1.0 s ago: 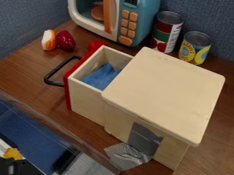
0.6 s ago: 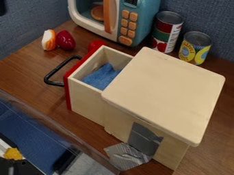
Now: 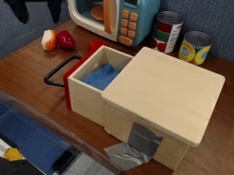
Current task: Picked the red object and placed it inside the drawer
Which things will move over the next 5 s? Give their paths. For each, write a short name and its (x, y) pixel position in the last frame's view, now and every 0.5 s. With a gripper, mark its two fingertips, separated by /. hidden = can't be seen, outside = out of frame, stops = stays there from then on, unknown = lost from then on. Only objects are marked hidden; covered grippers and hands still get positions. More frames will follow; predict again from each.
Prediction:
glossy dark red toy vegetable: (66, 40) (66, 40) (66, 40) (66, 40) (66, 40) (65, 41) (65, 33) (68, 15) (82, 0) (97, 19) (94, 49)
black robot gripper: (25, 23)/(56, 22) (44, 38)/(70, 32) (48, 39)/(72, 32) (53, 40)/(73, 31) (57, 41)/(75, 31) (56, 44)/(72, 35) (55, 38)/(71, 29) (56, 24)/(72, 14) outside (83, 25)/(108, 16) (79, 54)/(106, 47)

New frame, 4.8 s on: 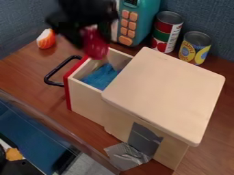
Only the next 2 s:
glossy dark red toy vegetable: (95, 44) (94, 55) (102, 55) (106, 60) (109, 69)
black robot gripper: (80, 48)/(107, 41) (80, 59)/(107, 54) (88, 59)/(114, 55) (90, 60)/(117, 55) (86, 61)/(116, 56)

